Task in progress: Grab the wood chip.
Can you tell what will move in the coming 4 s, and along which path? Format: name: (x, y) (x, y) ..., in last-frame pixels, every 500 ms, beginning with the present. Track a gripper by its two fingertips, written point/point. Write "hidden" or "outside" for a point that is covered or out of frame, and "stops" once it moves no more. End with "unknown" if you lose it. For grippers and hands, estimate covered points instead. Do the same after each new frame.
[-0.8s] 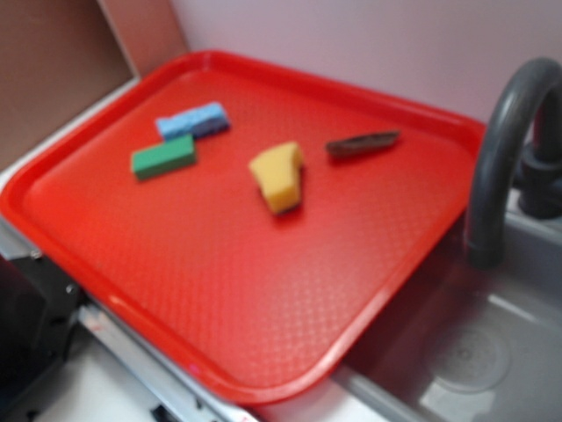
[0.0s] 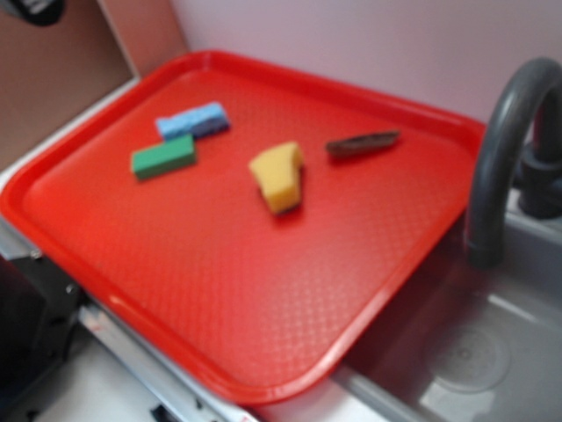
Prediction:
brown wood chip: (362, 144) (362, 144) (362, 144) (362, 144) (362, 144) (362, 144) (354, 144) (330, 121) (283, 53)
black robot gripper: outside outside outside (289, 91)/(325, 119) (305, 118)/(335, 142) (320, 144)/(346, 166) (319, 152)/(339, 169) (300, 132)/(315, 144) (257, 65)/(273, 74)

